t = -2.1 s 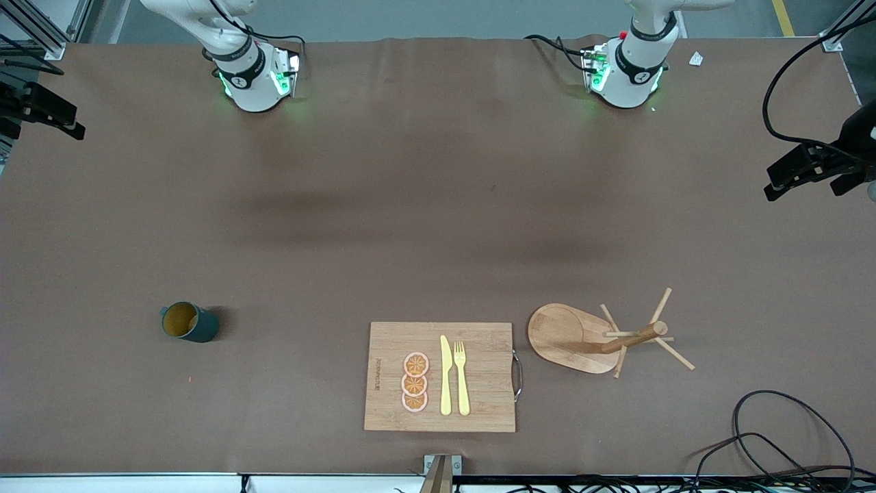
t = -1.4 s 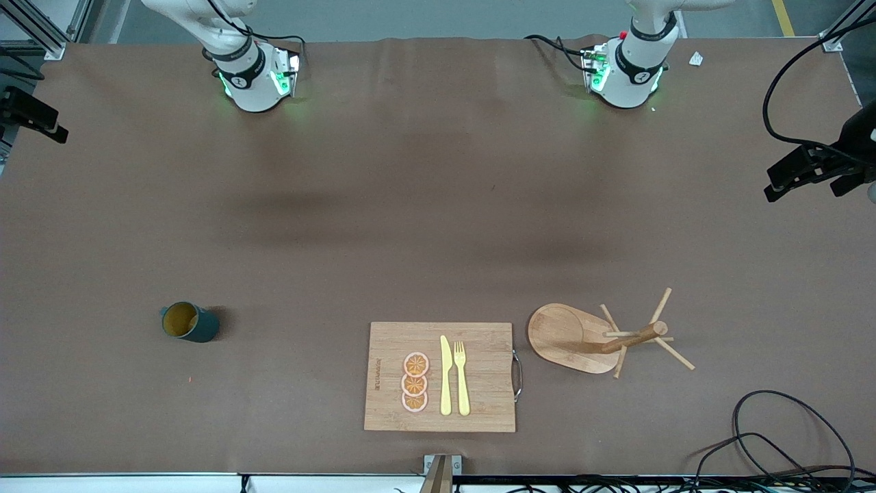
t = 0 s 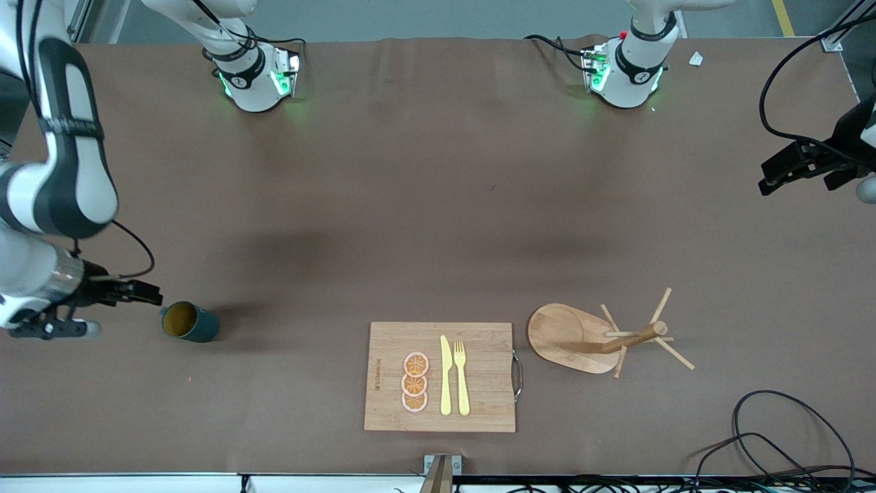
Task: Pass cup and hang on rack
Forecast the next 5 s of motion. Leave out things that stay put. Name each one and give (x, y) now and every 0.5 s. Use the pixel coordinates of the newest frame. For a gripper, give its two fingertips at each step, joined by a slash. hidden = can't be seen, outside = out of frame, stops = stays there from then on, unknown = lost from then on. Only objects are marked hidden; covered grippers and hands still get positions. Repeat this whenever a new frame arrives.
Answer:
dark teal mug: (190, 322) (190, 322) (190, 322) (190, 322) (192, 322) (203, 319) (228, 299) (303, 273) (389, 247) (433, 225) (442, 215)
robot's left gripper: (764, 191)/(824, 186) (763, 188)/(824, 185) (761, 188)/(821, 185) (760, 189)/(820, 185) (760, 189)/(820, 186) (760, 189)/(820, 186) (756, 189)/(816, 186) (760, 189)/(819, 185) (762, 189)/(820, 185) (752, 179)/(811, 176) (729, 165)/(787, 166)
robot's right gripper: (115, 302)/(157, 301) (117, 329)/(158, 326) (116, 328)/(156, 321) (136, 331)/(174, 324) (156, 332)/(181, 327) (179, 329)/(181, 329) (200, 306)/(201, 306) (288, 281)/(289, 280) (375, 259)/(377, 258) (424, 232)/(425, 231) (430, 221)/(432, 220)

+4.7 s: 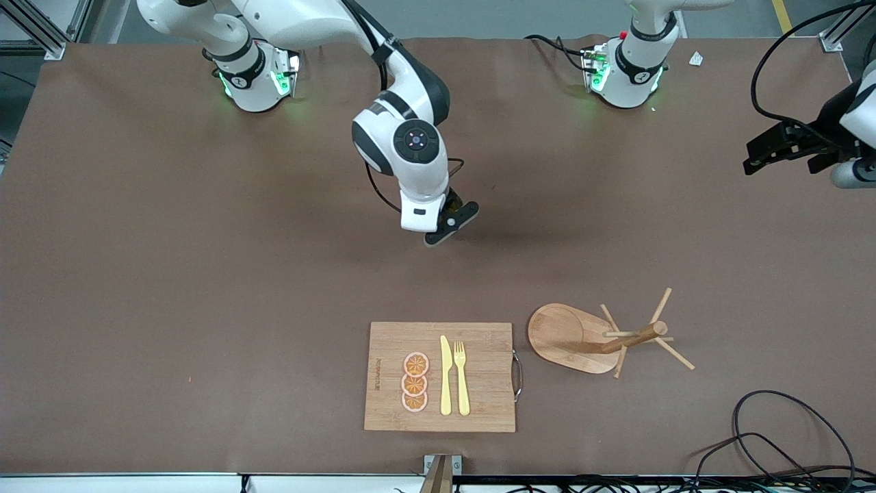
robot's left gripper: (747, 170)/(806, 169) (725, 163)/(784, 164) (720, 158)/(779, 160) (718, 163)/(776, 161) (713, 168)/(770, 166) (691, 167)/(747, 166) (622, 161)/(673, 142) (527, 166)/(566, 134) (446, 182)/(477, 152) (428, 197)/(455, 170) (412, 212)/(437, 188)
robot's right gripper: (432, 223)/(433, 222) (431, 224)/(432, 223) (431, 225)/(433, 224) (418, 228)/(440, 218) (369, 224)/(409, 212) (222, 268)/(268, 271) (112, 256)/(159, 261) (72, 254)/(121, 257) (78, 255)/(129, 257) (76, 256)/(128, 258) (72, 237)/(124, 239)

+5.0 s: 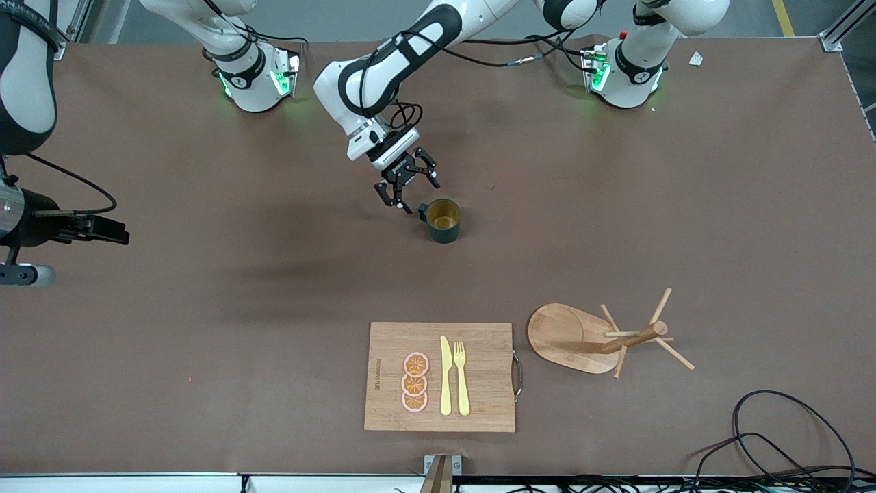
dark teal mug: (441, 220) (441, 220) (441, 220) (441, 222) (442, 224) (438, 223) (433, 221) (429, 217) (426, 217) (437, 231) (470, 253)
robot's left gripper: (411, 212)/(437, 188) (408, 223)/(432, 202) (412, 228)/(435, 206) (416, 230)/(435, 212) (420, 229)/(432, 218) (421, 227)/(426, 222) (413, 222)/(419, 218) (407, 216)/(412, 210) (385, 203)/(390, 196) (396, 212)/(402, 203) (452, 227)/(456, 219)
robot's right gripper: (71, 237)/(124, 238) (55, 218)/(110, 220) (44, 194)/(101, 195) (30, 174)/(87, 176) (31, 172)/(87, 173) (31, 172)/(87, 174) (22, 159)/(79, 161) (25, 159)/(82, 160) (10, 156)/(71, 156) (15, 150)/(75, 149) (15, 149)/(75, 149)

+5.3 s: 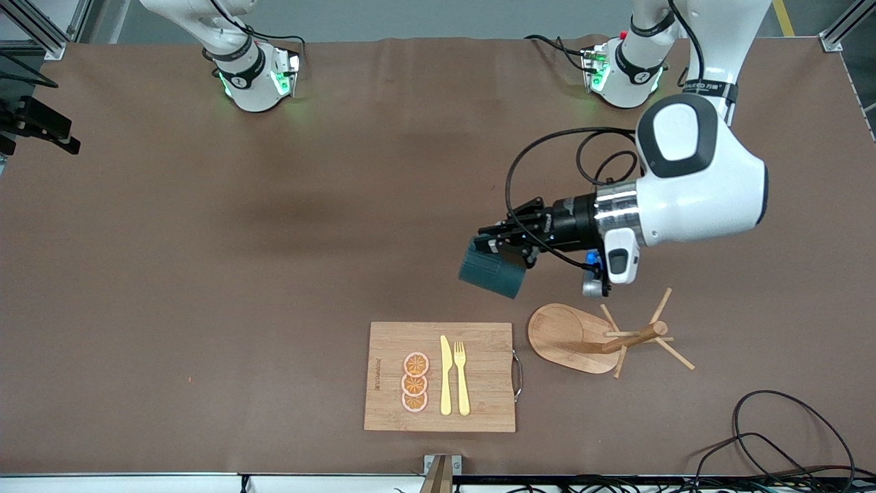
dark teal mug: (493, 267) (542, 277) (570, 282) (591, 293) (593, 298) (595, 304) (597, 310) (604, 314) (612, 316) (615, 317) (607, 341)
robot's left gripper: (475, 244)/(479, 236) (539, 253)/(540, 245) (569, 256)/(569, 249) (593, 269)/(592, 262) (596, 274)/(595, 268) (597, 278)/(595, 272) (601, 285)/(600, 279) (611, 289)/(609, 283) (617, 289)/(615, 283) (622, 291)/(620, 286) (632, 300)/(623, 282)

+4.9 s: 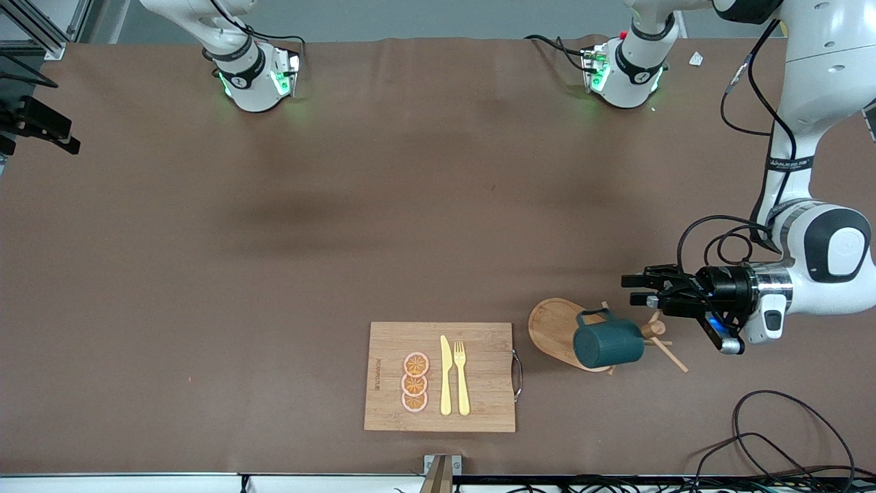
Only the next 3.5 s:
robot's left gripper: (630, 299)/(622, 283) (662, 302)/(651, 271) (711, 264)/(717, 239) (743, 228)/(779, 215) (762, 194)/(814, 189) (753, 187)/(808, 182) (751, 162)/(811, 159) (754, 162)/(815, 160)

